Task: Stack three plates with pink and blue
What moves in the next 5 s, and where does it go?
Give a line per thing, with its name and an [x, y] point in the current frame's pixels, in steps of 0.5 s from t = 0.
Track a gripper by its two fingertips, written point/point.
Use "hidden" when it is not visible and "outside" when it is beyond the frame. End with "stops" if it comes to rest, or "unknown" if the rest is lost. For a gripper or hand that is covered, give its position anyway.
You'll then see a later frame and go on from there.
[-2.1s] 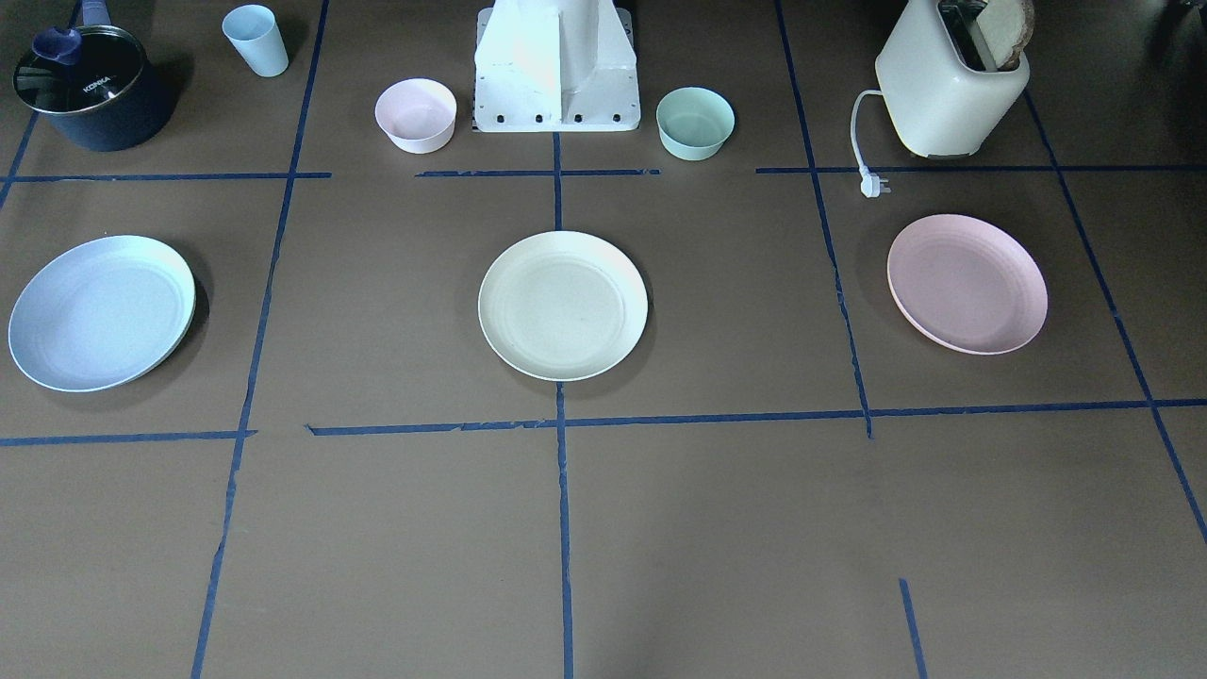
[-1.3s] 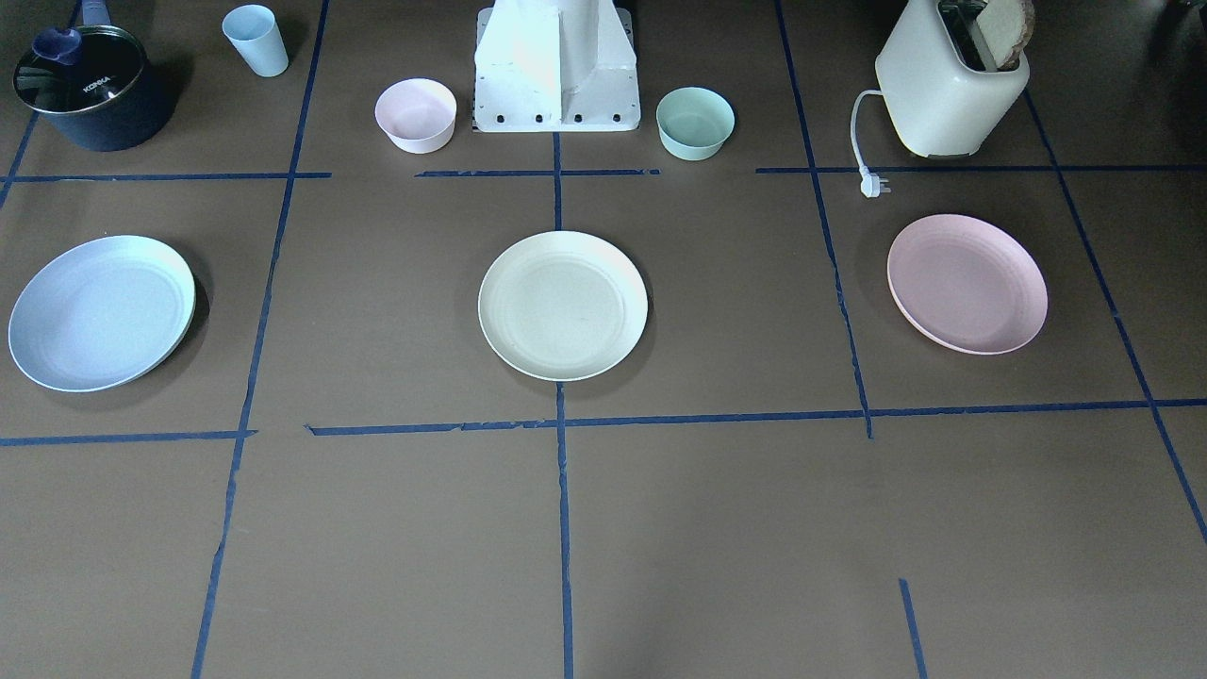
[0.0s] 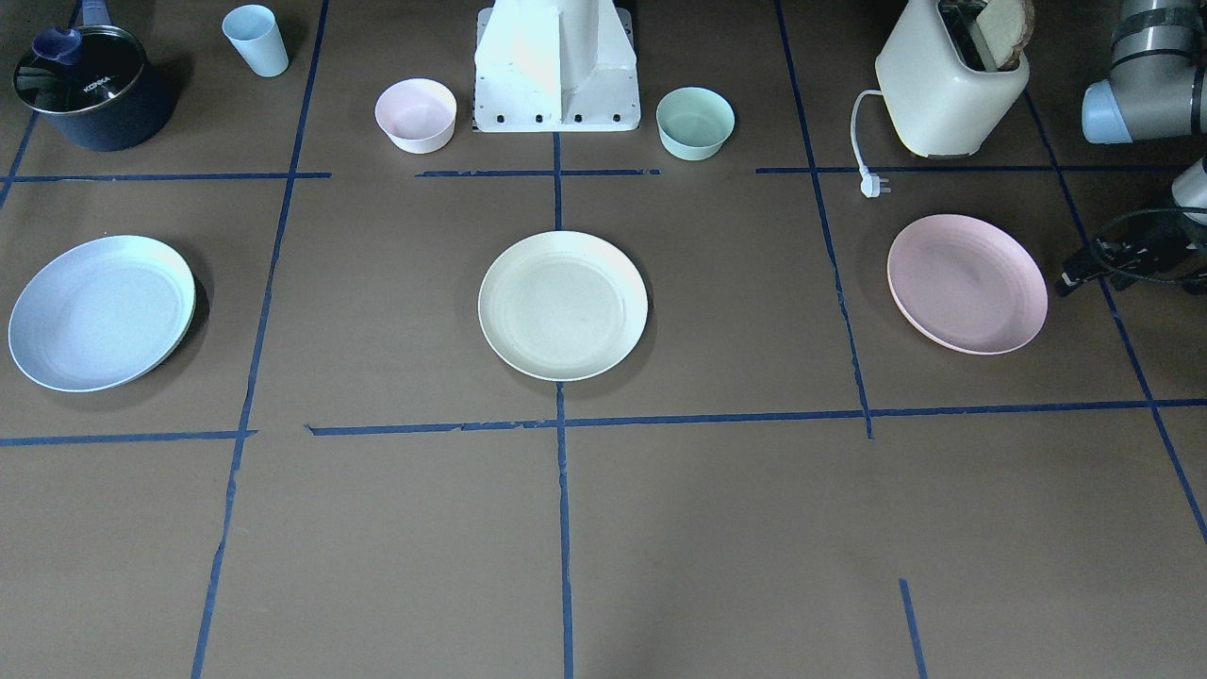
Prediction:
pink plate: [968, 283] [968, 285] [969, 286] [964, 281] [935, 289] [862, 328] [749, 327] [616, 306] [566, 302] stops
robot's left gripper: [1109, 288]/[1057, 293] [1065, 292]/[1016, 297] [1035, 292]/[1004, 294] [1023, 271]/[1018, 271] [1030, 258]/[1028, 258] [983, 293]/[981, 294] [782, 318]/[780, 319] [659, 283]/[657, 283] [644, 267]/[637, 268] [677, 258]/[635, 263] [736, 240]/[681, 249]

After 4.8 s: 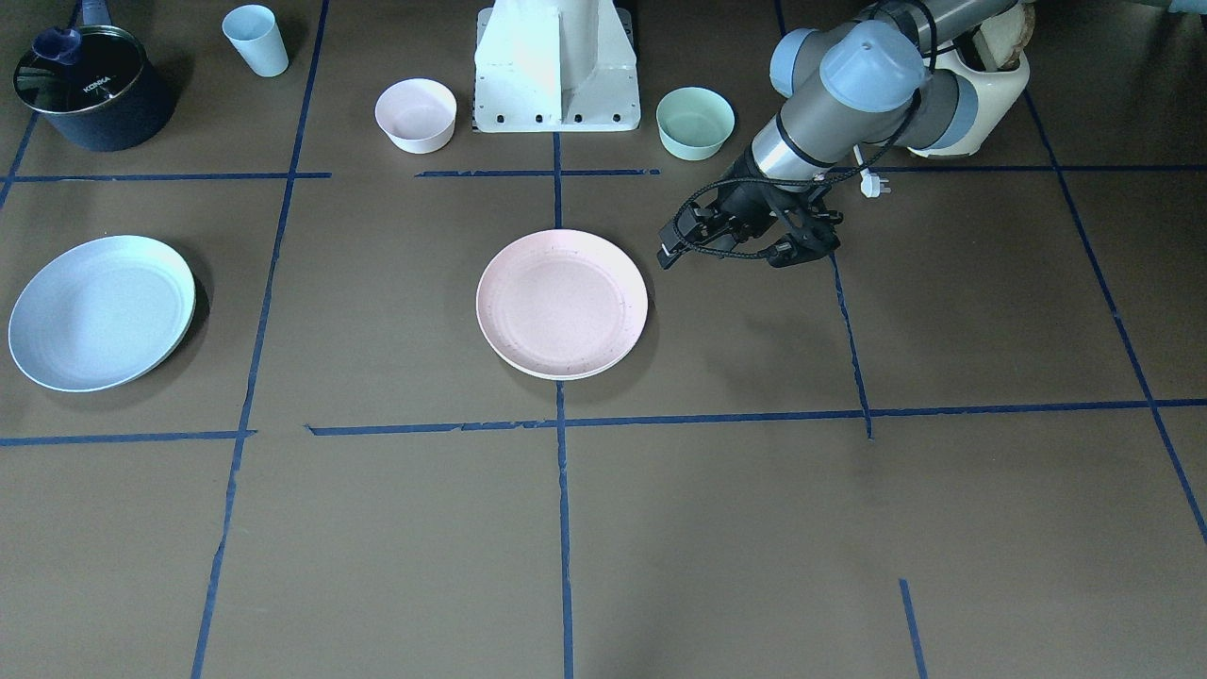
light blue plate: [102, 313] [102, 313] [101, 313] [100, 313] [100, 313] [125, 315] [220, 350] [326, 336] [434, 310] [542, 284] [558, 300]
robot's left gripper: [711, 256]/[661, 265] [771, 214]/[710, 221] [837, 200]/[773, 206] [863, 203]/[799, 210] [881, 207]/[816, 215] [971, 222]/[900, 223] [1130, 238]/[1055, 230] [1201, 251]/[1126, 240] stops
robot's right gripper: outside outside [55, 308]/outside [53, 310]/[10, 309] [28, 308]/[24, 308] [44, 308]/[41, 308] [121, 341]/[119, 341] [329, 328]/[326, 328] [475, 272]/[472, 273] [490, 264]/[487, 264] [488, 266]/[468, 267]

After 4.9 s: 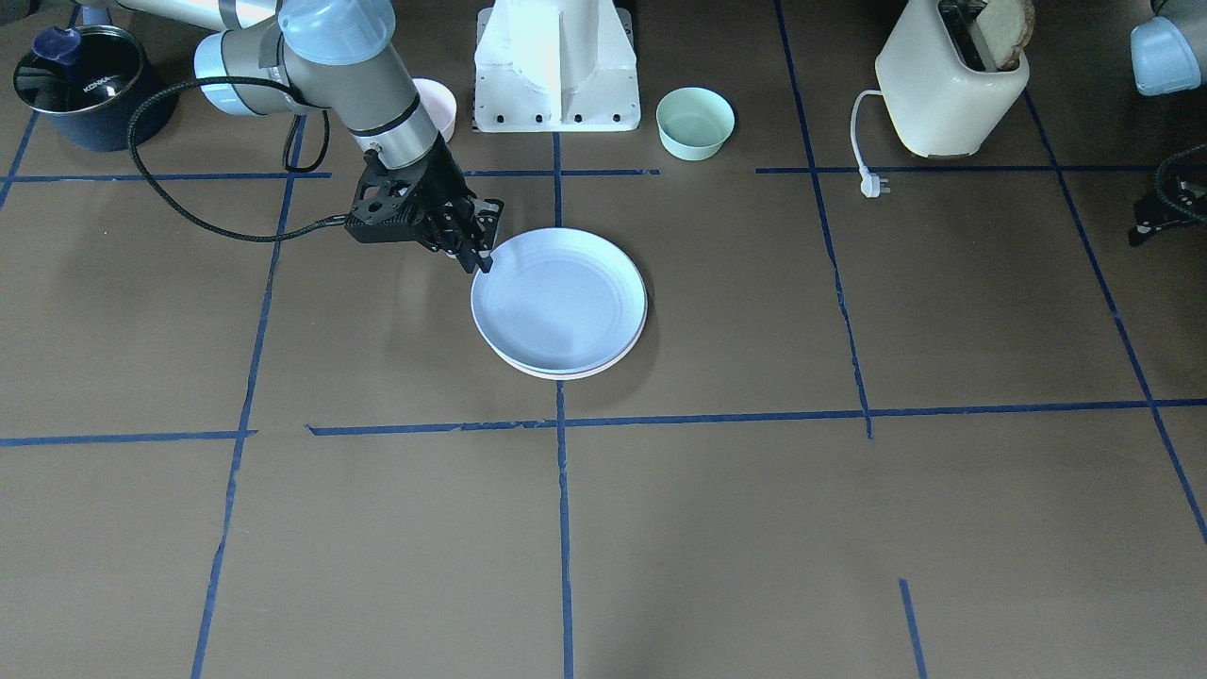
robot's left gripper: [1205, 253]/[1131, 242] [1205, 253]/[1131, 243] outside/[1145, 241] outside outside stops
robot's right gripper: [487, 266]/[472, 267] [485, 263]/[427, 264] [317, 276]/[238, 281] outside outside outside outside outside stops

